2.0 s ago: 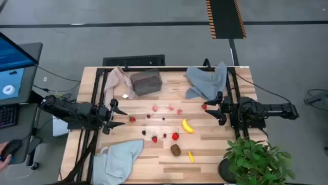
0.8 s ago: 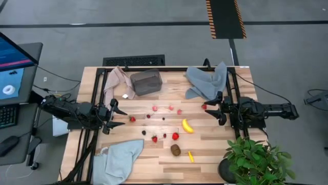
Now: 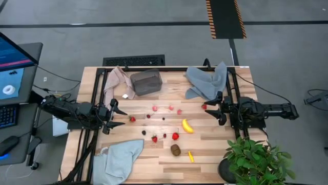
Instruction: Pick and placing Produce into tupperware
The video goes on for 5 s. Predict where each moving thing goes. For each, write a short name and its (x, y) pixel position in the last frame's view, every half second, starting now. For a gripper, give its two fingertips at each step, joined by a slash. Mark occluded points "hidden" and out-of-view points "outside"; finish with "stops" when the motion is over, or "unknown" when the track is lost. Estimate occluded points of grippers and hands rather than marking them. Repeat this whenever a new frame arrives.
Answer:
robot's left gripper: (128, 115)/(126, 123) (128, 115)/(126, 123) (128, 115)/(126, 123) (127, 114)/(125, 122) (126, 112)/(124, 121) (124, 105)/(124, 114) (125, 101)/(126, 108) stops
robot's right gripper: (205, 111)/(204, 103) (205, 111)/(204, 103) (205, 110)/(204, 102) (208, 104)/(207, 98) (208, 102)/(207, 97) (205, 102)/(206, 97) (202, 101)/(206, 95) (202, 106)/(207, 100) (202, 109)/(207, 103) stops

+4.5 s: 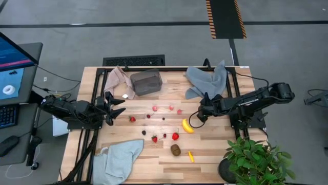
robot's right gripper: (202, 110)/(207, 104) (201, 111)/(206, 105) (202, 109)/(204, 107) (199, 109)/(200, 108) (198, 110)/(199, 108) (191, 110)/(198, 105) (193, 106)/(200, 101) (193, 106)/(199, 102) (194, 106)/(197, 104) (192, 106)/(195, 103) (186, 103)/(189, 101)

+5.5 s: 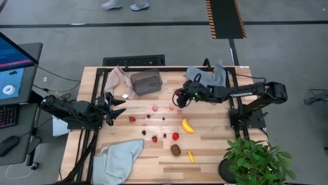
red strawberry: (178, 92) (169, 84) (154, 81) (150, 85) (147, 90) stops
potted green plant: (256, 163) (256, 163) (256, 163) (256, 163) (256, 163) (256, 163) (256, 163) (257, 164) (261, 167) stops
robot's left gripper: (126, 102)/(126, 109) (125, 100)/(126, 107) (125, 100)/(126, 107) (125, 100)/(126, 107) (126, 102)/(127, 109) (128, 105)/(130, 111) (127, 109)/(129, 116) (128, 110)/(129, 117) (130, 112)/(132, 119) (129, 112)/(130, 119) (127, 113)/(129, 120)
robot's right gripper: (175, 93)/(178, 90) (167, 86)/(169, 83) (152, 80)/(155, 78) (149, 81)/(153, 77) (152, 86)/(155, 80) (162, 104)/(164, 96) (171, 135)/(168, 125) (192, 143)/(191, 133) (207, 144)/(206, 134) stops

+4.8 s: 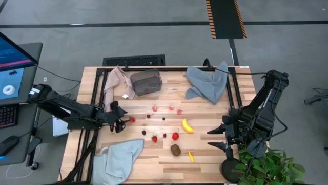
robot's left gripper: (127, 113)/(129, 120) (129, 115)/(130, 122) (128, 115)/(131, 120) (130, 114)/(134, 118) (131, 116)/(136, 120) (130, 119)/(134, 124) (129, 119)/(132, 125) (128, 119)/(131, 126) (126, 120)/(129, 126) (127, 121)/(128, 124) (128, 122)/(130, 125)
robot's right gripper: (208, 144)/(208, 134) (208, 144)/(208, 134) (207, 145)/(206, 135) (206, 144)/(206, 134) (206, 144)/(206, 134) (206, 143)/(206, 134) (206, 143)/(206, 133) (206, 142)/(206, 133) (204, 141)/(205, 131) (204, 140)/(205, 131) (209, 132)/(210, 122)

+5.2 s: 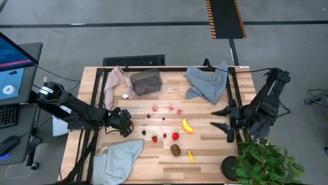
robot's left gripper: (128, 121)/(130, 125) (129, 121)/(131, 124) (137, 114)/(138, 118) (142, 90)/(145, 92) (140, 81)/(143, 83) (140, 81)/(144, 84) (148, 79)/(152, 83) (152, 89)/(150, 97) (144, 108)/(139, 117) (144, 115)/(139, 124) (144, 116)/(140, 125)
robot's right gripper: (210, 123)/(211, 113) (214, 105)/(217, 98) (214, 102)/(217, 95) (212, 104)/(215, 97) (212, 105)/(215, 97) (212, 105)/(215, 97) (217, 101)/(219, 94) (221, 103)/(221, 95) (216, 103)/(214, 94) (194, 99)/(194, 93) (187, 109)/(189, 106)

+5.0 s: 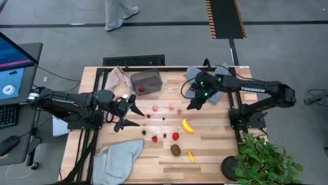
yellow banana: (187, 126) (187, 126) (187, 126) (187, 126) (187, 126) (187, 126) hidden hidden hidden hidden (169, 111)
robot's right gripper: (187, 109)/(189, 106) (187, 114)/(191, 109) (185, 120)/(189, 115) (182, 124)/(186, 119) (183, 127)/(187, 123) (183, 128)/(188, 123) (185, 131)/(189, 126) (185, 131)/(188, 127) (184, 130)/(187, 127) (178, 126)/(180, 123) (168, 114)/(170, 110)

